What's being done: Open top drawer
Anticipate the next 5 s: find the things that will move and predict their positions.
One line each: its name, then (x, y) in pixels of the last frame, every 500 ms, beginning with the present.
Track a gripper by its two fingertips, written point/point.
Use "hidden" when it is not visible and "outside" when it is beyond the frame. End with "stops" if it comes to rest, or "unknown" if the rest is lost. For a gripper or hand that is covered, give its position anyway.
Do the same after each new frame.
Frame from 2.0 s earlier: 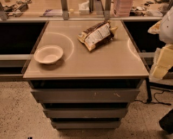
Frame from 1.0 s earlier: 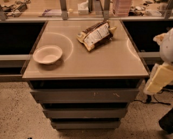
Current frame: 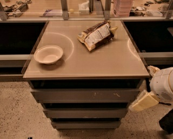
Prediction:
robot gripper with yellow fingers: (148, 67)/(130, 109) (153, 76)/(129, 113) (151, 81)/(131, 108) (144, 85)/(134, 100) (138, 89)/(137, 91) (135, 90)/(134, 92) (132, 91)/(131, 93) (127, 87)/(127, 89) (126, 86)/(125, 88) (124, 85)/(123, 88) (121, 83)/(120, 85)

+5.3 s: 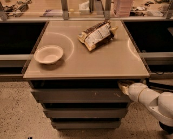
gray top drawer: (85, 84) (85, 84) (86, 84) (86, 85) (86, 86) (85, 89) (85, 93) (85, 97) (85, 100) (85, 103) (85, 103)
robot gripper with yellow fingers: (119, 81)/(118, 83) (119, 81)/(118, 83) (118, 82)/(117, 84) (118, 82)/(117, 84) (118, 83)/(117, 85) (117, 86)/(116, 88) (117, 92)/(116, 94) (117, 98)/(116, 100) (118, 102)/(117, 105) (119, 105)/(119, 107) (125, 99)/(124, 101)

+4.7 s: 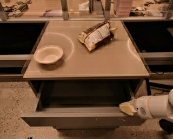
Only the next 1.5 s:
robot gripper with yellow fingers: (120, 104)/(120, 106) (127, 96)/(127, 99) (131, 94)/(131, 96) (130, 94)/(130, 96)

